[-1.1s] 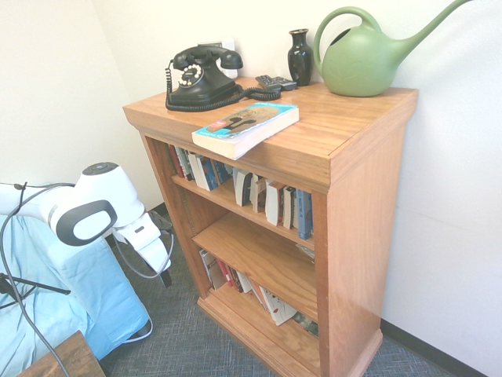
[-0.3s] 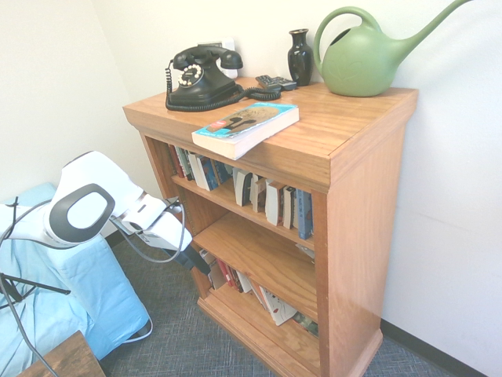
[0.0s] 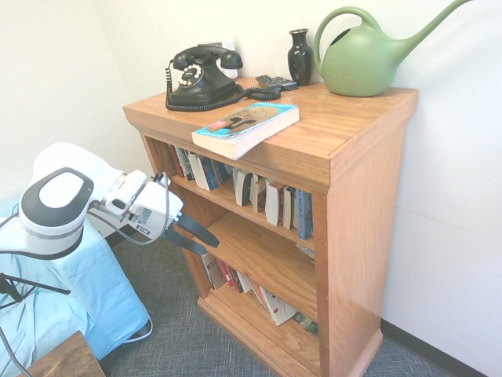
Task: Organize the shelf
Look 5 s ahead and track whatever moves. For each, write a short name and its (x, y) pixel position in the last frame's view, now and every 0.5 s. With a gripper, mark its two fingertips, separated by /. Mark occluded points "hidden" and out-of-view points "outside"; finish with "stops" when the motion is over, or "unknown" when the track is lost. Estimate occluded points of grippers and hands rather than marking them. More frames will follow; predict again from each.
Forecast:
blue paperback book: (246, 129) (246, 129) (246, 129) (246, 129) (246, 129) (246, 129) (246, 128) (247, 128) (247, 127) (227, 127) (200, 133)
gripper: (214, 244)/(202, 250) (203, 176)/(206, 202) (198, 135)/(207, 167) (209, 135)/(216, 167) (216, 124)/(223, 157) (232, 117)/(237, 149) (233, 117)/(238, 147) (234, 125)/(236, 140) (235, 130)/(236, 136) (221, 124)/(222, 129) (183, 140)/(184, 144)

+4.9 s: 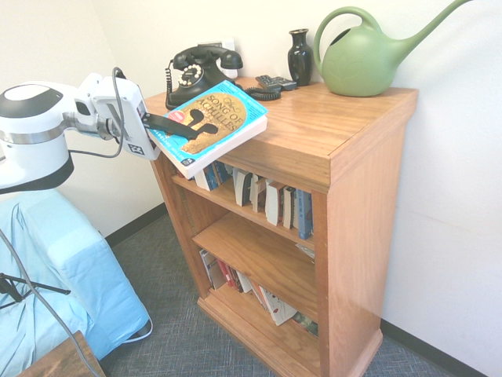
blue paperback book: (207, 128) (180, 159) (164, 199) (158, 210) (174, 202) (185, 197) (196, 194) (202, 192) (205, 187) (208, 181) (209, 177)
gripper: (191, 136)/(192, 140) (159, 189)/(160, 191) (150, 218)/(150, 219) (149, 222)/(148, 222) (165, 214)/(163, 214) (178, 208)/(175, 208) (188, 204)/(185, 204) (196, 201)/(193, 201) (199, 194)/(196, 193) (203, 187)/(200, 187) (205, 184)/(202, 183)

